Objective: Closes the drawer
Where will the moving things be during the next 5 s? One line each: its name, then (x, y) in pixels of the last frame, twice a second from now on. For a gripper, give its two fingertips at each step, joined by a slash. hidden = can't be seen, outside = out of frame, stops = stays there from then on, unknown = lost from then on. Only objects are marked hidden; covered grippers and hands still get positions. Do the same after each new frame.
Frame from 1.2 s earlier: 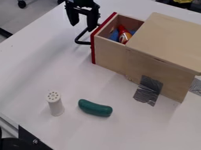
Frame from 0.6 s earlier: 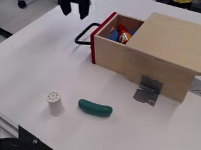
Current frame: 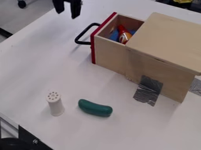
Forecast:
wooden drawer with red front and black handle: (121, 45) (121, 45) (121, 45) (121, 45) (122, 45) (126, 46) (129, 47) (140, 51) (147, 53) (152, 54) (155, 55)
black robot gripper: (60, 13)/(74, 18) (57, 28)/(71, 34) (58, 33)/(71, 40) (60, 35)/(73, 42) (62, 36)/(74, 42) (66, 36)/(79, 42) (68, 37)/(82, 42) (76, 41)/(90, 46) (82, 43)/(96, 49) (86, 44)/(100, 50) (89, 46)/(103, 51)

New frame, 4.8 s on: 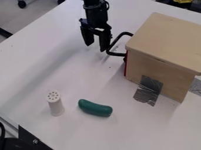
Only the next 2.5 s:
black robot gripper: (89, 45)/(103, 51) (89, 46)/(103, 51) (91, 47)/(105, 52) (86, 36)/(100, 42) (77, 29)/(92, 35) (67, 29)/(82, 36)

